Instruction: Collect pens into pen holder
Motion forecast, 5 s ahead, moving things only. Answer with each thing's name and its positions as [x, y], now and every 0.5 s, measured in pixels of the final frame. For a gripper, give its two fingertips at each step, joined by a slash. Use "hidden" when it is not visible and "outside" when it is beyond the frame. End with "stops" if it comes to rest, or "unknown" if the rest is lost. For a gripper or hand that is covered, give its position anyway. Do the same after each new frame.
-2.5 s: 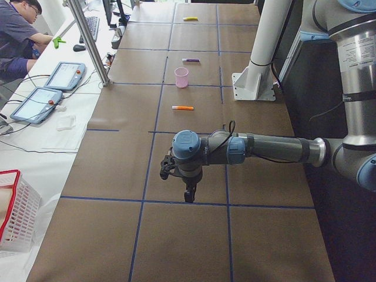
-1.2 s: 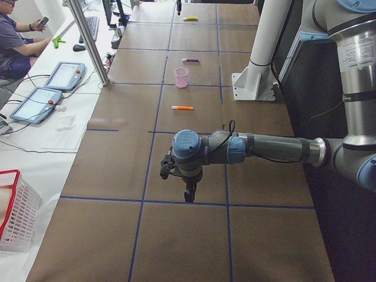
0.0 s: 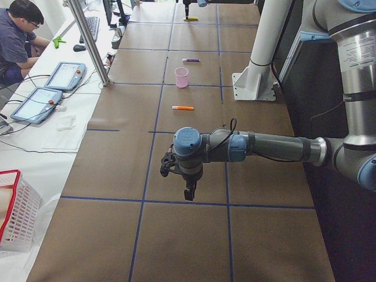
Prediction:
yellow highlighter pen: [190, 19] [190, 19] [190, 19] [190, 19] [183, 17] [177, 14] [170, 12] [164, 22] [165, 37] [169, 54] [177, 60]
robot's left gripper: [192, 196]/[197, 176] [191, 194]/[196, 174] [191, 194]/[196, 174] [191, 194]/[196, 174] [190, 192]/[196, 172] [176, 178]/[184, 160] [164, 163]/[173, 146] [168, 154]/[175, 138] [169, 155]/[176, 139] [167, 155]/[174, 139] [166, 154]/[173, 138]
robot's right gripper: [187, 20]/[187, 16] [188, 21]/[188, 17] [188, 21]/[188, 18] [187, 20]/[187, 19] [183, 19]/[183, 18] [176, 14]/[176, 14] [168, 14]/[167, 13] [160, 21]/[160, 21] [158, 38]/[158, 37] [165, 53]/[165, 52] [175, 61]/[175, 60]

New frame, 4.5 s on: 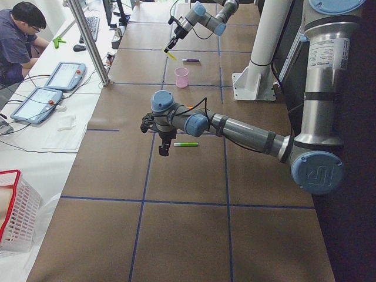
yellow highlighter pen: [169, 54] [177, 60] [179, 65] [180, 69] [180, 73] [180, 75] [180, 75] [180, 75] [180, 75] [180, 75] hidden
green highlighter pen: [186, 145] [186, 145] [186, 145] [186, 145] [186, 145] [186, 145] [186, 145] [186, 145] [186, 145] [186, 145] [182, 133]
robot's left gripper: [167, 155]/[174, 139] [166, 154]/[173, 138] [166, 154]/[173, 138] [166, 153]/[173, 138] [171, 153]/[175, 138] [179, 148]/[179, 135] [181, 147]/[180, 136] [183, 148]/[182, 139] [183, 149]/[182, 142] stops
robot's right gripper: [165, 53]/[165, 52] [175, 61]/[175, 60] [178, 64]/[178, 63] [178, 66]/[178, 62] [176, 63]/[177, 57] [171, 50]/[171, 43] [169, 37]/[168, 31] stops

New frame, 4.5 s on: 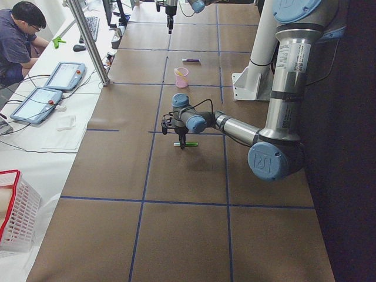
green highlighter pen: [186, 145] [182, 133] [178, 121] [175, 101] [173, 78] [172, 64] [176, 69] [179, 74] [180, 75] [180, 75] hidden
robot's left gripper: [183, 149]/[183, 143] [183, 146]/[183, 144] [178, 128]/[178, 126] [165, 95]/[165, 93] [165, 70]/[165, 68] [168, 63]/[168, 61] [172, 68]/[172, 66] [174, 70]/[175, 65] [181, 72]/[183, 61] [179, 85]/[183, 75] [178, 94]/[182, 84]
robot's right gripper: [170, 35]/[169, 29] [171, 35]/[169, 29] [171, 35]/[169, 29] [171, 35]/[170, 29] [172, 35]/[170, 30] [172, 35]/[170, 29] [172, 35]/[171, 29] [172, 35]/[171, 29] [173, 36]/[172, 31] [180, 49]/[181, 43] [188, 60]/[188, 54]

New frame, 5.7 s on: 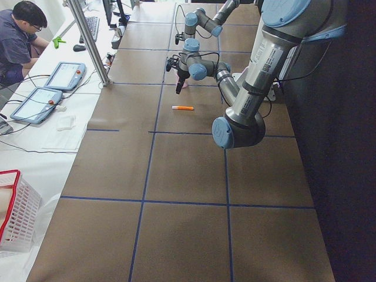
purple highlighter pen: hidden hidden hidden hidden [175, 46] [172, 53] [172, 58] hidden hidden hidden hidden
robot's left gripper: [178, 94]/[182, 84] [178, 93]/[182, 83] [178, 94]/[182, 84] [178, 97]/[182, 87] [178, 102]/[182, 93] [177, 103]/[182, 93] [176, 103]/[180, 93] [176, 102]/[180, 93] [176, 103]/[180, 93] [175, 107]/[178, 98] [175, 108]/[177, 102]
robot's right gripper: [188, 62]/[189, 58] [189, 62]/[189, 60] [187, 61]/[187, 60] [180, 51]/[180, 50] [170, 44]/[171, 43] [167, 50]/[168, 49] [173, 60]/[173, 59] [177, 65]/[177, 63] [175, 66]/[178, 61] [172, 56]/[175, 49] [171, 48]/[173, 41]

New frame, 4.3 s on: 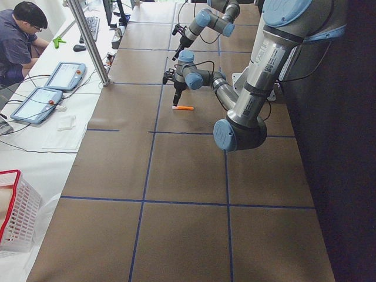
orange highlighter pen: [183, 108] [183, 108] [183, 108] [183, 108] [180, 102] [178, 96] [175, 84] [172, 69] [175, 69] [176, 71] [179, 74]
robot's left gripper: [175, 106]/[179, 97] [175, 107]/[177, 100] [176, 109]/[177, 103] [177, 111]/[178, 106] [179, 110]/[180, 108] [177, 103]/[177, 101] [165, 82]/[165, 80] [167, 71]/[167, 69] [170, 70]/[170, 68] [172, 72]/[171, 70] [175, 73]/[174, 70]
robot's right gripper: [173, 61]/[176, 54] [171, 49]/[173, 42] [171, 47]/[173, 41] [171, 47]/[173, 40] [171, 47]/[173, 40] [171, 46]/[173, 40] [172, 45]/[174, 38] [172, 43]/[174, 36] stops

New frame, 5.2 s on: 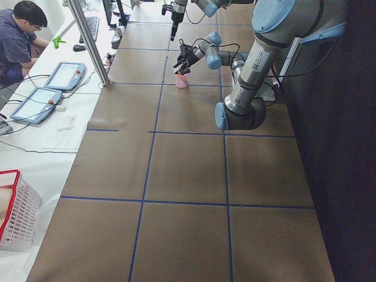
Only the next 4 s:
robot's left gripper: [176, 74]/[175, 69] [181, 77]/[181, 67] [178, 92]/[180, 82] [164, 110]/[171, 100] [152, 140]/[162, 128] [156, 172]/[165, 155] [172, 199]/[177, 179] [177, 205]/[181, 184] [179, 206]/[184, 185]
robot's right gripper: [173, 42]/[174, 35] [173, 42]/[174, 35] [175, 39]/[175, 33] [176, 29]/[174, 22] [180, 15]/[177, 9] [189, 4]/outside outside stops

